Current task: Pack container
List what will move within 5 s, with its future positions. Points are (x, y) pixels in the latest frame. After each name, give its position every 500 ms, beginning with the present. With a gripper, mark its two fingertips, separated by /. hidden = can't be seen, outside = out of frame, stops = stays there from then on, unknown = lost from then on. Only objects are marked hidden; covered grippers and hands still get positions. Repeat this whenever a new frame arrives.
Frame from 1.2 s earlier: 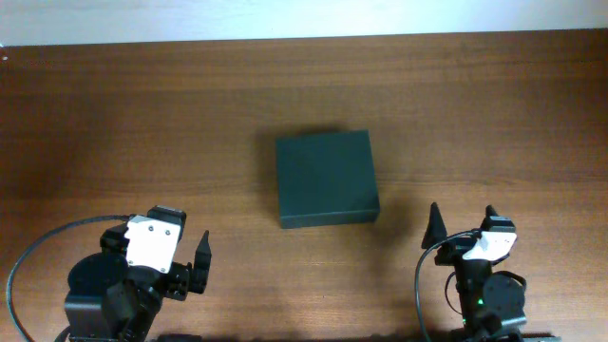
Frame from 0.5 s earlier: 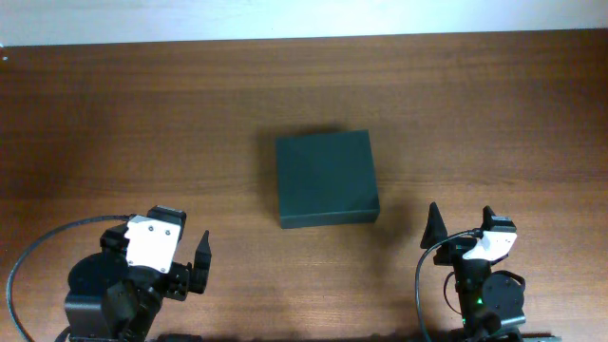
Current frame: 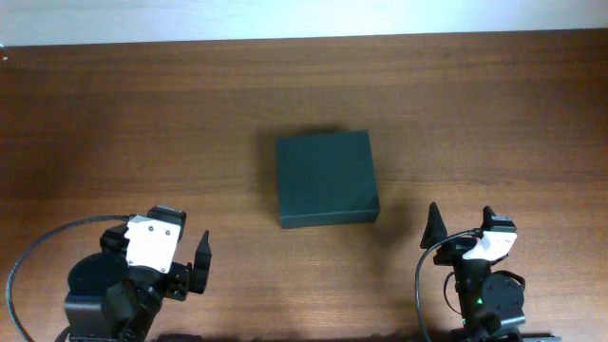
robot's left gripper: (146, 218)/(206, 233) (145, 232)/(209, 247) (154, 205)/(210, 206) (161, 215)/(212, 212) stops

